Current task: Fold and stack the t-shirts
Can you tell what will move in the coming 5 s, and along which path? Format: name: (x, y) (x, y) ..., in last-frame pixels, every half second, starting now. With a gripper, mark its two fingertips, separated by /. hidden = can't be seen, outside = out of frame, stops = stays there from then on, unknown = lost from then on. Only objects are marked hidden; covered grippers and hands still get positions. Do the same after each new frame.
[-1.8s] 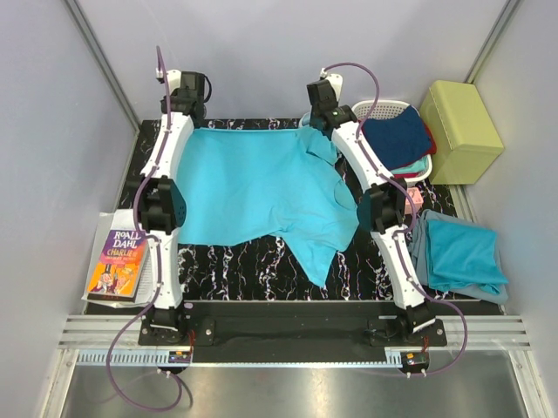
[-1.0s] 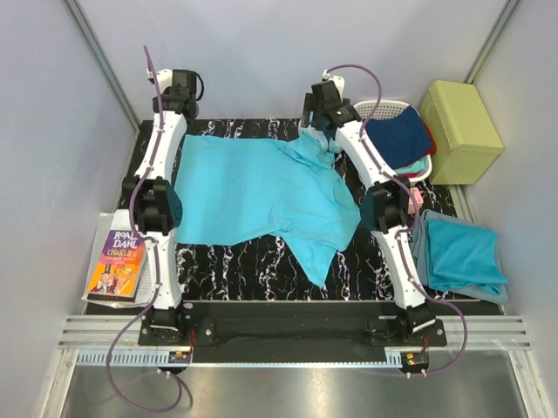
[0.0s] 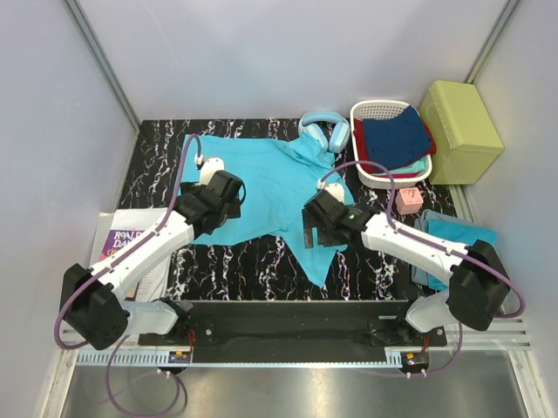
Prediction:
turquoise t-shirt: (267, 193) (267, 193) (267, 193) (267, 193) (267, 193) (268, 195) (273, 204) (275, 207) stops
robot's left gripper: (195, 209)/(227, 206) (198, 214)/(230, 212) (200, 220)/(231, 219) (198, 223)/(229, 222) (198, 223)/(230, 222) (199, 224)/(230, 222) (201, 224)/(232, 223) (184, 234)/(215, 227) (180, 254)/(208, 241) (178, 256)/(193, 246) (180, 261)/(190, 254)
robot's right gripper: (311, 241)/(340, 239) (315, 279)/(329, 275) (307, 276)/(321, 273) (298, 268)/(312, 265) (305, 280)/(311, 278) (319, 278)/(319, 278) (354, 282)/(354, 282) (352, 279)/(352, 279) (348, 274)/(348, 274) stops

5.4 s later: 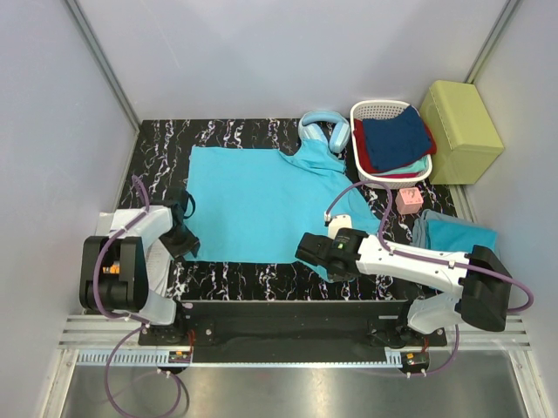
turquoise t-shirt: (276, 207) (278, 206) (279, 202) (279, 196) (279, 193) stops
robot's left gripper: (185, 262)/(193, 256) (190, 256)/(190, 256) (187, 235)/(187, 235) (185, 231)/(185, 231) (189, 221)/(189, 221) (195, 197)/(195, 197) (196, 199)/(196, 199) (197, 206)/(200, 204) (203, 197)/(220, 190) (211, 216)/(227, 210) (212, 218)/(228, 212)
robot's right gripper: (344, 273)/(344, 273) (344, 272)/(344, 272) (350, 240)/(350, 240) (366, 217)/(366, 217) (356, 197)/(356, 197) (358, 193)/(358, 193) (357, 192)/(357, 192) (350, 186)/(353, 187) (353, 190)/(353, 190) (341, 214)/(341, 214) (329, 208)/(329, 208)

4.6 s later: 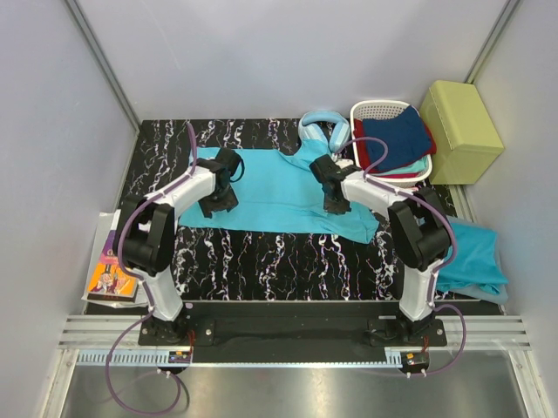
turquoise t-shirt: (279, 191) (279, 191) (279, 191) (279, 191) (279, 191) (279, 191) (279, 191) (279, 191) (278, 192) (280, 200) (283, 213)
robot's left gripper: (211, 216)/(227, 210) (212, 219)/(227, 213) (211, 225)/(226, 219) (202, 212)/(219, 204) (199, 231)/(216, 224) (204, 235)/(221, 229) (196, 232)/(213, 225) (192, 230)/(208, 222) (201, 227)/(204, 225) (207, 235)/(207, 235) (213, 250)/(213, 250)
robot's right gripper: (338, 213)/(338, 213) (328, 205)/(328, 205) (312, 180)/(313, 180) (317, 182)/(326, 183) (325, 212)/(333, 213) (330, 227)/(338, 227) (330, 232)/(338, 232) (331, 230)/(339, 230) (333, 230)/(335, 230) (339, 238)/(339, 238) (338, 251)/(338, 251)

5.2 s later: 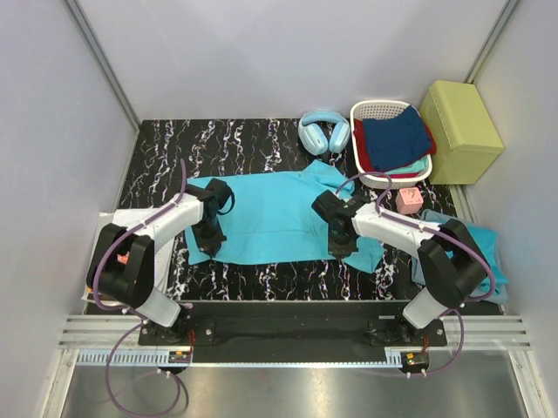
robot's left gripper: (213, 256)/(213, 256) (203, 252)/(216, 248) (201, 178)/(227, 168) (195, 177)/(220, 169) (197, 185)/(213, 179) (199, 183)/(209, 179) (196, 189)/(207, 185) (198, 188)/(200, 187) stops
robot's right gripper: (339, 257)/(339, 257) (332, 253)/(354, 253) (326, 162)/(333, 163) (325, 156)/(329, 157) (323, 165)/(327, 166) (323, 172)/(327, 173) (323, 172)/(327, 172) (324, 172)/(329, 173) (327, 169)/(338, 171) stops

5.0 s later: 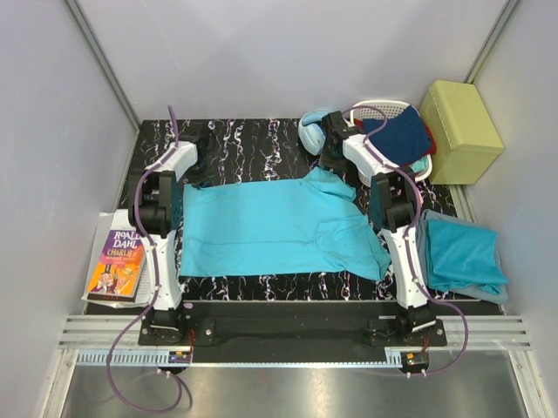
turquoise t-shirt: (283, 228) (283, 228) (283, 228) (283, 228) (283, 227) (283, 228) (283, 236) (285, 240) stops
robot's left gripper: (198, 188)/(200, 187) (197, 189)/(200, 187) (197, 189)/(200, 187) (198, 189)/(200, 188) (200, 188)/(201, 187) (201, 174)/(201, 173) (196, 198)/(196, 198) (201, 220)/(201, 220) (197, 227)/(200, 226) (194, 224)/(204, 222) (196, 224)/(206, 222)
robot's right gripper: (325, 169)/(334, 172) (325, 171)/(333, 173) (331, 174)/(331, 174) (332, 181)/(332, 181) (336, 170)/(336, 170) (344, 167)/(344, 167) (338, 194)/(338, 194) (343, 217)/(343, 217) (342, 228)/(344, 228) (333, 228)/(339, 229) (333, 233)/(339, 234)

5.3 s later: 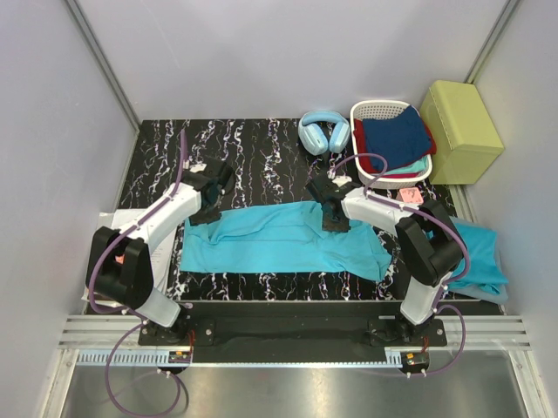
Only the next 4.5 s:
robot's left gripper: (197, 224)/(207, 221) (200, 223)/(209, 221) (202, 221)/(212, 219) (202, 221)/(212, 219) (202, 221)/(212, 219) (181, 229)/(190, 226) (191, 227)/(203, 223) (203, 222)/(212, 219) (205, 228)/(207, 227) (191, 234)/(191, 234)
robot's right gripper: (333, 230)/(340, 230) (334, 227)/(342, 227) (339, 227)/(347, 229) (343, 228)/(344, 228) (343, 226)/(343, 226) (346, 223)/(346, 223) stops

